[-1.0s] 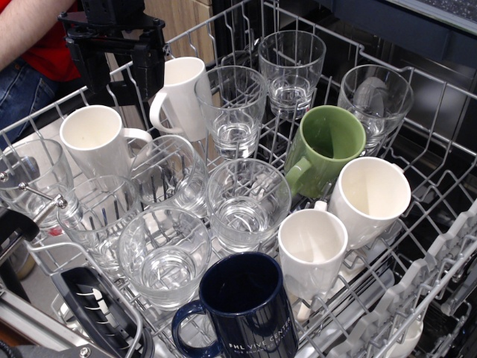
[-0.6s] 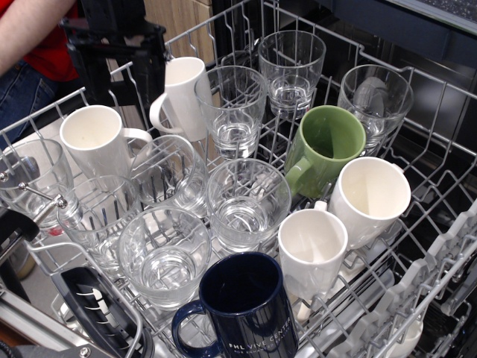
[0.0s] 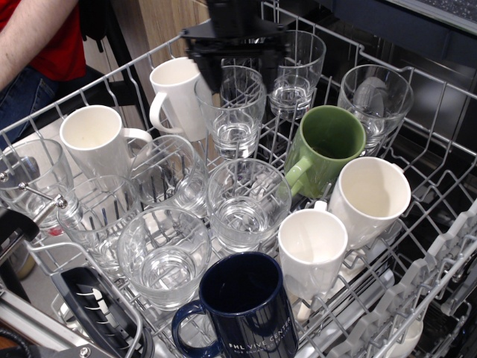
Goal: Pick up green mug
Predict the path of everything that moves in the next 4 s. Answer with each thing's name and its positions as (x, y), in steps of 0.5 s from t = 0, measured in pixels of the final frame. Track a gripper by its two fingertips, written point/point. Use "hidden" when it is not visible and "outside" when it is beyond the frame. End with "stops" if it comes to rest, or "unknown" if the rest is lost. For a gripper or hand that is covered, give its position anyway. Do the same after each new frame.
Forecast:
green mug: (323, 152) (323, 152) (323, 152) (323, 152) (323, 152) (323, 153) (318, 155) (313, 149) (325, 109)
clear drinking glass: (247, 205) (247, 205) (247, 205) (247, 205) (247, 205) (247, 205) (247, 205) (238, 210) (238, 210)
black robot gripper: (215, 92)/(268, 90) (254, 110)/(307, 109) (271, 117)/(320, 113) (274, 129)/(322, 127) (274, 148)/(320, 148) (279, 152)/(312, 149) (286, 160)/(305, 153) (278, 150)/(296, 137) (285, 103)/(303, 88)

